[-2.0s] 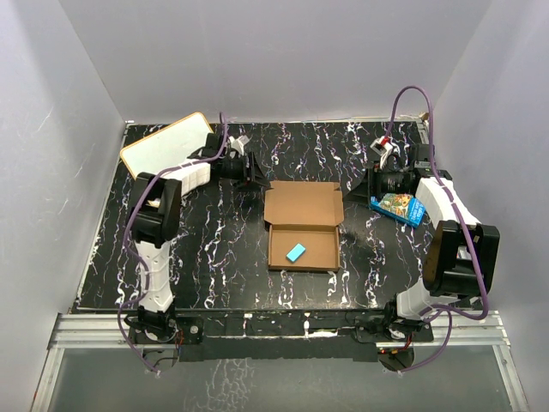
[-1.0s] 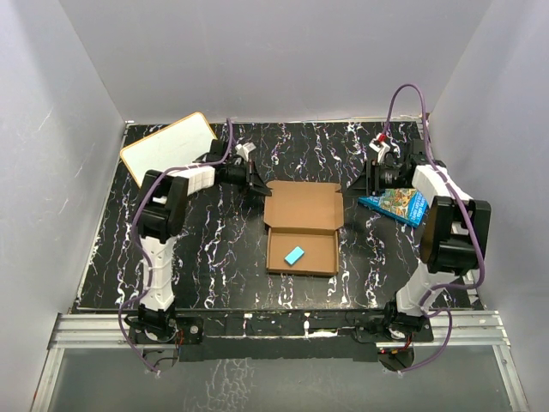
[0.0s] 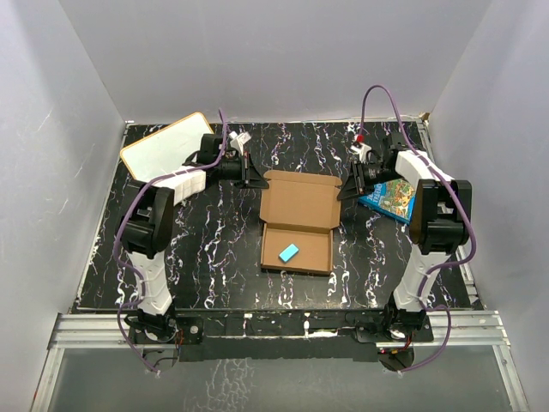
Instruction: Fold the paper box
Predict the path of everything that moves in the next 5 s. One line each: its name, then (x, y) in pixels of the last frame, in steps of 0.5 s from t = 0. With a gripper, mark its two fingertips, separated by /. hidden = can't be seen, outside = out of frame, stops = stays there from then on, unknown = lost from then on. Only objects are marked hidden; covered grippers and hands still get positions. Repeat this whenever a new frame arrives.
brown cardboard box: (300, 222) (299, 211) (298, 194) (302, 188) (305, 180) (308, 183) (310, 192) (310, 197) (310, 201) (310, 205) (310, 208)
small light blue block: (288, 252) (288, 242) (287, 227) (291, 217) (294, 207) (299, 210) (301, 217) (301, 217) (301, 210) (301, 206) (302, 204)
robot's left gripper: (269, 186)/(270, 186) (271, 177)/(272, 177) (268, 161)/(269, 161) (274, 143)/(276, 143) (277, 152)/(278, 152) (277, 157)/(278, 157) (279, 168)/(280, 168) (278, 176)/(280, 176) (278, 183)/(279, 183) (277, 192)/(278, 192) (277, 197)/(278, 197)
robot's right gripper: (337, 198)/(338, 198) (338, 179)/(339, 179) (332, 174)/(334, 173) (339, 151)/(340, 150) (338, 165)/(340, 165) (338, 166)/(340, 166) (340, 176)/(343, 176) (339, 184)/(343, 184) (337, 193)/(341, 192) (336, 200)/(341, 198) (335, 206)/(343, 203)

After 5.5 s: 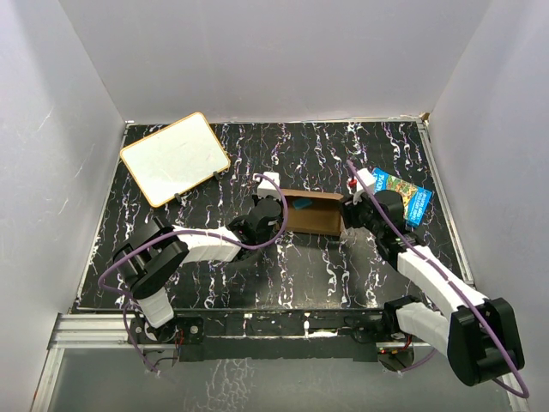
robot's left gripper: (278, 198)/(279, 198) (278, 199)/(279, 200) (278, 200)/(279, 200) (278, 201)/(279, 201) (267, 208)/(285, 211) (267, 219)/(289, 230) (284, 225)/(293, 226) (285, 226)/(294, 227) (282, 217)/(294, 219) (258, 214)/(279, 212) (265, 221)/(283, 216)
robot's right gripper: (340, 208)/(354, 202) (358, 226)/(369, 212) (340, 201)/(344, 192) (326, 201)/(327, 199) (321, 207)/(323, 206) (319, 223)/(321, 221) (318, 224)/(321, 221) (330, 229)/(334, 226) (341, 219)/(344, 217) (342, 217)/(347, 217) (341, 222)/(343, 223)

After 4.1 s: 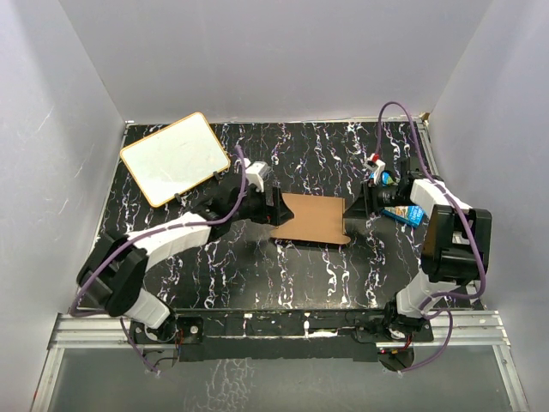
brown cardboard box: (311, 220) (312, 221) (312, 222) (312, 223) (312, 223) (312, 222) (310, 216) (307, 208) (304, 206) (300, 204) (300, 203)
robot's left gripper: (272, 210)/(293, 214) (260, 214)/(281, 212) (266, 223)/(284, 217) (272, 225)/(288, 216) (280, 227)/(292, 218) (286, 221)/(291, 217) (284, 216)/(288, 211) (282, 210)/(285, 202) (281, 207)/(283, 199) (282, 206)/(284, 197) (282, 204)/(284, 195)
robot's right gripper: (343, 215)/(349, 212) (341, 221)/(346, 222) (341, 222)/(343, 223) (343, 222)/(344, 223) (344, 222)/(345, 223) (343, 222)/(346, 224) (353, 209)/(358, 209) (335, 212)/(340, 187) (309, 228)/(312, 199) (307, 220)/(309, 200) (307, 213)/(309, 199)

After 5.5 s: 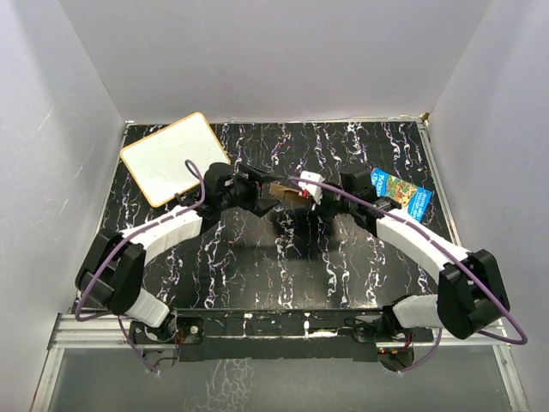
brown cardboard box: (301, 196) (305, 205) (308, 214) (311, 220) (312, 220) (311, 221) (306, 224) (301, 227) stops
robot's left gripper: (279, 199)/(282, 177) (263, 194)/(267, 174) (259, 214)/(271, 201) (259, 235)/(276, 222) (261, 232)/(276, 222) (277, 229)/(293, 220) (273, 223)/(291, 217) (260, 205)/(280, 204) (249, 212)/(269, 213) (264, 236)/(284, 236) (269, 237)/(280, 237)
robot's right gripper: (308, 207)/(312, 196) (312, 176)/(317, 170) (315, 198)/(318, 200) (315, 202)/(326, 208) (342, 199)/(345, 198) (331, 220)/(332, 219) (319, 234)/(320, 233) (326, 240)/(330, 225) (334, 270)/(329, 246) (331, 268)/(325, 244) (328, 265)/(324, 246)

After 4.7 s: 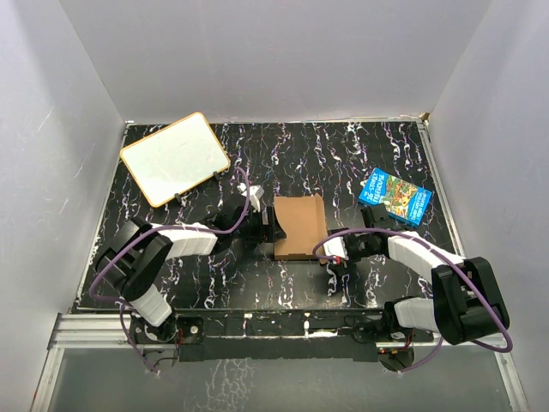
robot's right gripper: (330, 266)/(324, 244) (326, 265)/(322, 247) (324, 258)/(322, 250) (323, 253)/(322, 251) (322, 252)/(321, 250) (317, 251)/(317, 250) (317, 253)/(317, 248) (325, 242)/(326, 239) (329, 252)/(329, 251) (324, 258)/(324, 256) (322, 255)/(322, 253)

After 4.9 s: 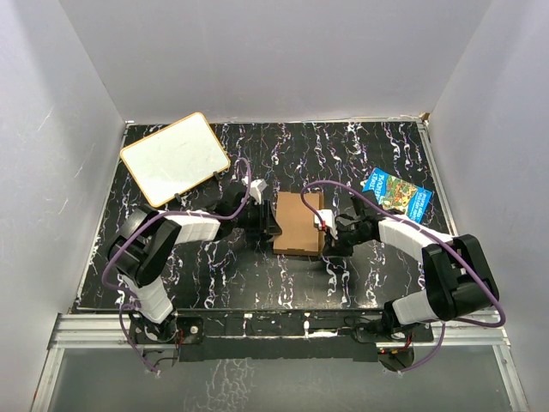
brown cardboard box: (299, 224) (299, 222) (303, 218) (302, 217) (303, 217) (304, 216) (300, 215) (297, 215) (302, 215) (311, 217) (311, 216)
robot's left gripper: (274, 232)/(282, 232) (273, 228)/(281, 229) (277, 219)/(285, 224) (256, 202)/(272, 215) (271, 239)/(286, 240) (274, 236)/(291, 231) (262, 224)/(280, 219) (265, 205)/(283, 203) (280, 193)/(295, 195) (297, 188)/(313, 191) (274, 183)/(288, 195)
robot's right gripper: (322, 254)/(322, 252) (336, 241)/(337, 236) (335, 203)/(342, 195) (332, 184)/(339, 181) (333, 191)/(339, 190) (331, 196)/(335, 196) (332, 214)/(336, 214) (328, 230)/(335, 227) (338, 222)/(340, 220) (336, 221)/(338, 215) (335, 240)/(332, 228)

